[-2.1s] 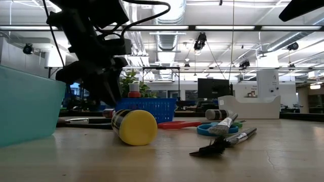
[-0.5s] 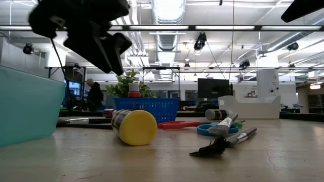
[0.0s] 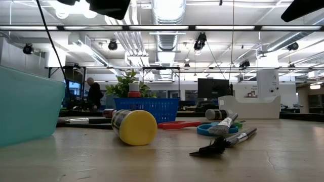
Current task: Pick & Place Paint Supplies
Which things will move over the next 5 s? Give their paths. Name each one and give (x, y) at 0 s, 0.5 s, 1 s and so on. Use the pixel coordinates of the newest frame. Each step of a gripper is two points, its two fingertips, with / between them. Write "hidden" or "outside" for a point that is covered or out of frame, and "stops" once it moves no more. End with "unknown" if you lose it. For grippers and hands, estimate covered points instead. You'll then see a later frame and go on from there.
teal plastic bin: (26, 106) (26, 106) (26, 106) (28, 107) (38, 105) (41, 105) (41, 105) (41, 105) (36, 106) (31, 106) (27, 106)
robot's left gripper: (122, 6)/outside (137, 81)/(110, 87) (143, 109)/(114, 121) (145, 113)/(118, 125) (155, 102)/(130, 114) (190, 60)/(184, 61) (165, 90)/(165, 92) (143, 102)/(144, 105) (120, 106)/(118, 111) (88, 113)/(78, 120) (64, 115)/(36, 119)

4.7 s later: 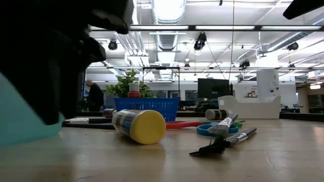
yellow paint bottle: (138, 126) (138, 126) (138, 126) (138, 126) (138, 126) (136, 125) (134, 124) (134, 124) (143, 117) hidden hidden
teal plastic bin: (29, 106) (26, 106) (29, 106) (33, 106) (37, 106) stops
robot's left gripper: (70, 117)/(50, 123) (109, 88)/(85, 90) (154, 91)/(120, 113) (153, 96)/(122, 114) (162, 80)/(137, 93) (168, 113)/(146, 132) (162, 115)/(138, 133) (159, 122)/(134, 138) (162, 124)/(147, 133) (220, 16)/(211, 9) outside
robot's right gripper: outside/(289, 16) outside/(289, 16) outside/(292, 17) outside/(293, 17) outside/(292, 17) outside/(292, 17) outside/(292, 17) outside/(292, 17) outside/(292, 17) outside outside

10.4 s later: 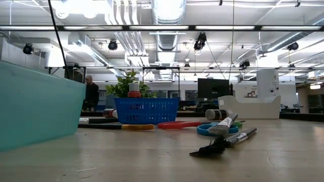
robot's left gripper: outside outside outside outside outside outside outside outside outside outside outside/(177, 4)

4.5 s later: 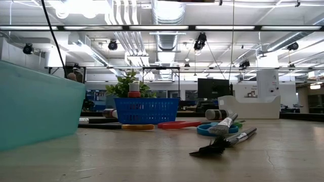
yellow paint bottle: (195, 0) (190, 0) (185, 0) hidden hidden hidden hidden hidden hidden (164, 43) (171, 59)
robot's left gripper: outside outside/(177, 4) outside outside outside outside outside outside outside outside outside
robot's right gripper: outside outside outside outside outside outside outside outside outside (165, 25)/(168, 27) (171, 45)/(173, 48)

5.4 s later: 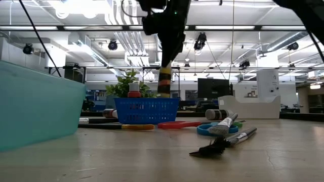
yellow paint bottle: (165, 81) (160, 92) (160, 99) (160, 103) stops
robot's right gripper: (164, 66)/(164, 68) (159, 76)/(159, 77) (159, 85)/(159, 86) (161, 90)/(160, 91) (157, 87)/(157, 89) (173, 62)/(172, 64) (213, 82)/(206, 80) (218, 104)/(210, 99) (219, 111)/(211, 107) (219, 116)/(212, 111) (222, 121)/(215, 116)

